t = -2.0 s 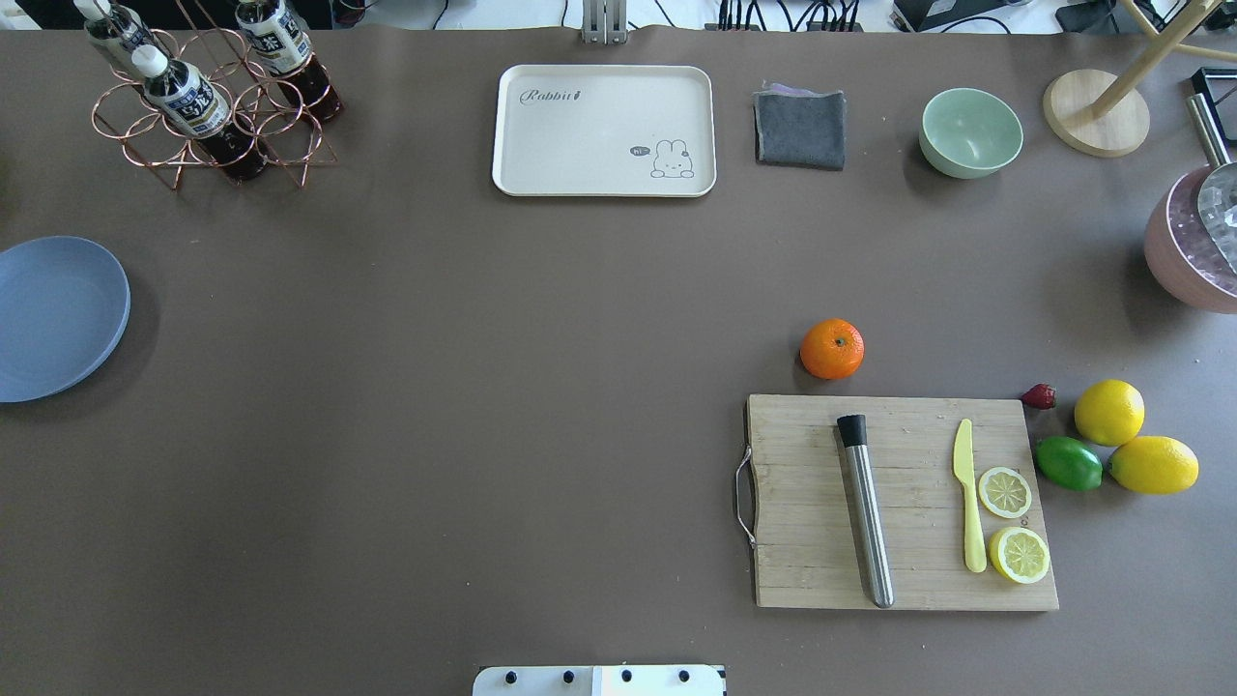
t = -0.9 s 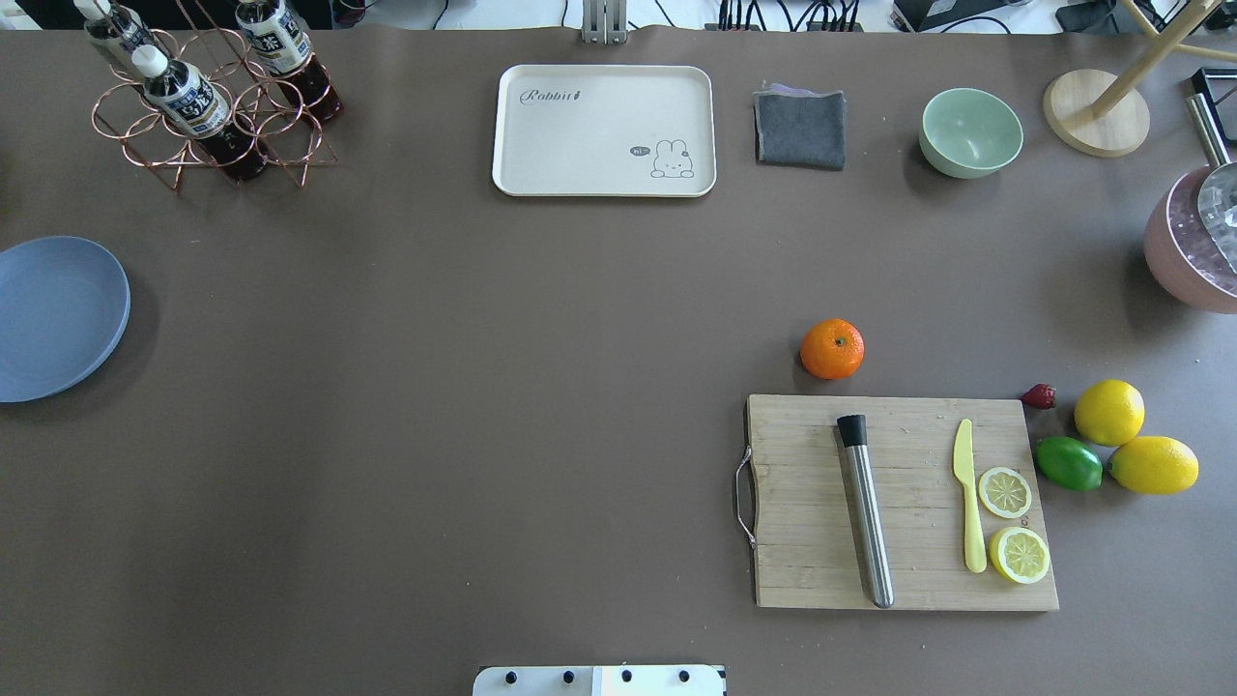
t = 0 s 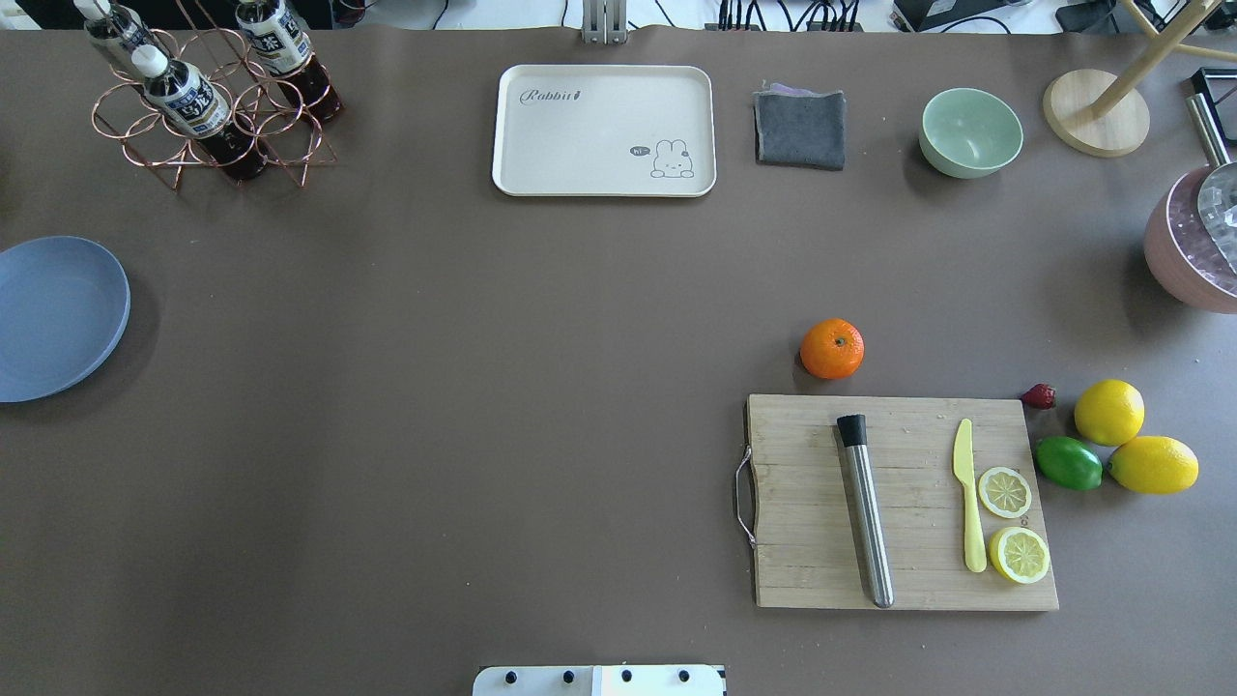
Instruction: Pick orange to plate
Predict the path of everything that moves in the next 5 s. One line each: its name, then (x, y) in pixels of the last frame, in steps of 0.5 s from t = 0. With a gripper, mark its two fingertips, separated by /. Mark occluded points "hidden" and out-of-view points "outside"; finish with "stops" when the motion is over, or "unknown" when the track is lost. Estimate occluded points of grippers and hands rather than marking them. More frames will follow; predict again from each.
blue plate: (29, 319) (29, 319) (29, 319) (29, 319) (29, 319) (29, 319) (48, 312) (133, 302) (295, 329) (456, 356) (576, 387)
robot's left gripper: outside outside outside outside outside outside outside (31, 284)/(34, 284) (179, 306)/(182, 306) (365, 359)/(368, 358) (491, 406)/(494, 405)
robot's right gripper: outside outside outside outside outside (1154, 249)/(1222, 237) (1080, 249)/(1149, 240) (1023, 266)/(1093, 259) (959, 294)/(1033, 282) (862, 329)/(934, 317) (830, 361)/(899, 346)

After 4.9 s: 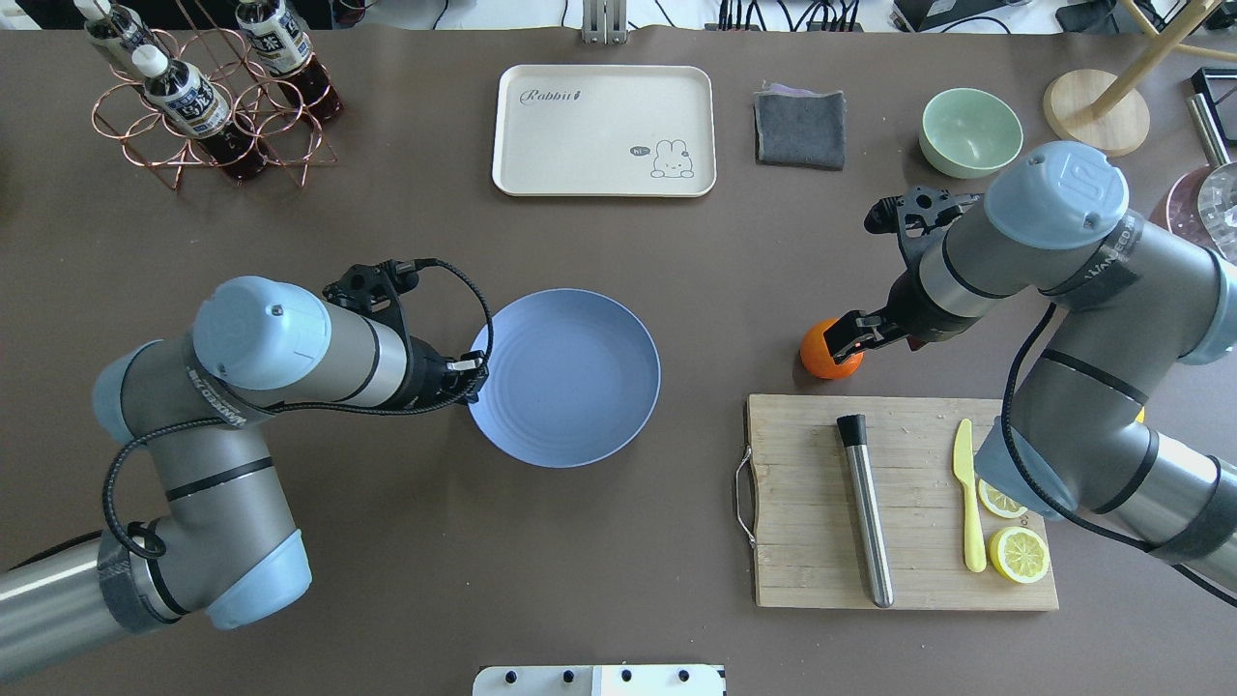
blue plate: (564, 377) (611, 416) (626, 438) stops
orange: (831, 350) (831, 350) (834, 351) (825, 343) (737, 376) (651, 414) (625, 451) (629, 447) stops
robot's left gripper: (469, 394)/(471, 393) (520, 434)/(523, 433) (533, 446)/(538, 445) (472, 405)/(531, 387) (311, 342)/(379, 332) (127, 312)/(197, 315) (87, 311)/(157, 315) (88, 310)/(158, 314) (69, 297)/(138, 297) outside/(39, 255) outside
robot's right gripper: (834, 356)/(904, 342) (812, 362)/(880, 346) (803, 353)/(866, 338) (785, 336)/(838, 325) (680, 353)/(737, 351) (606, 426)/(663, 425) (596, 448)/(654, 446) (602, 446)/(660, 444) (611, 392)/(687, 395) (798, 252)/(882, 255) (1130, 204)/(1206, 188)

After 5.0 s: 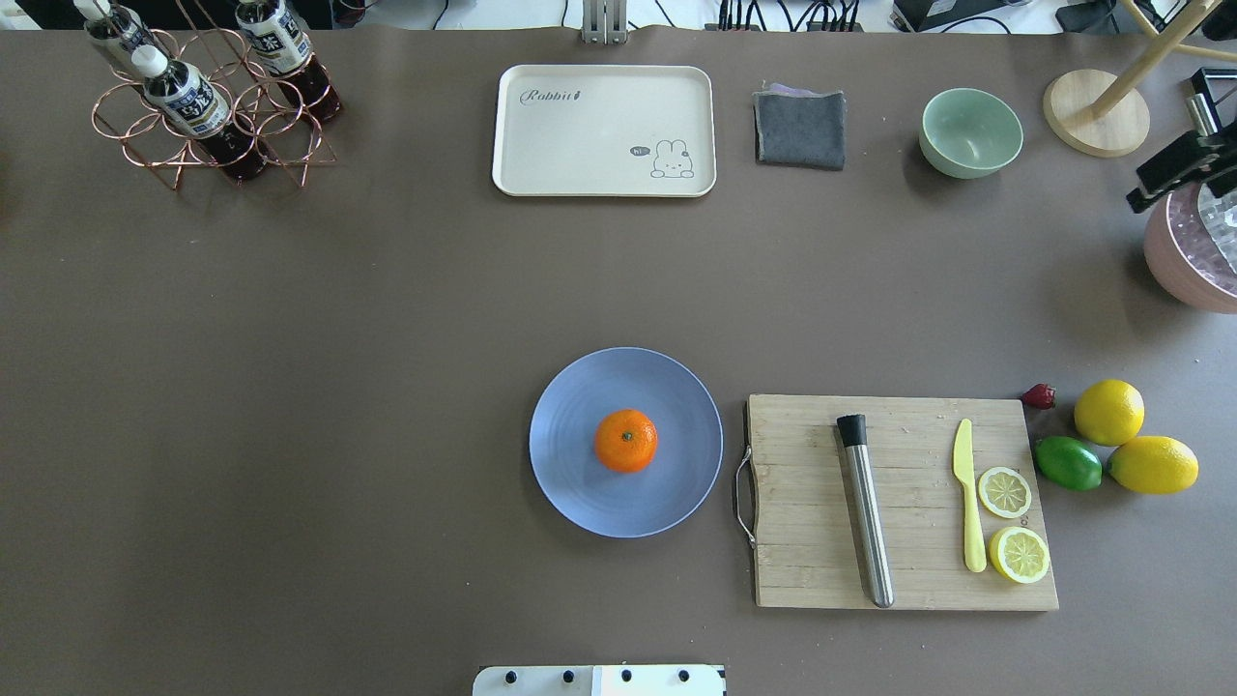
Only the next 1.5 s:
robot's right gripper: (1136, 203)/(1212, 187) outside outside outside

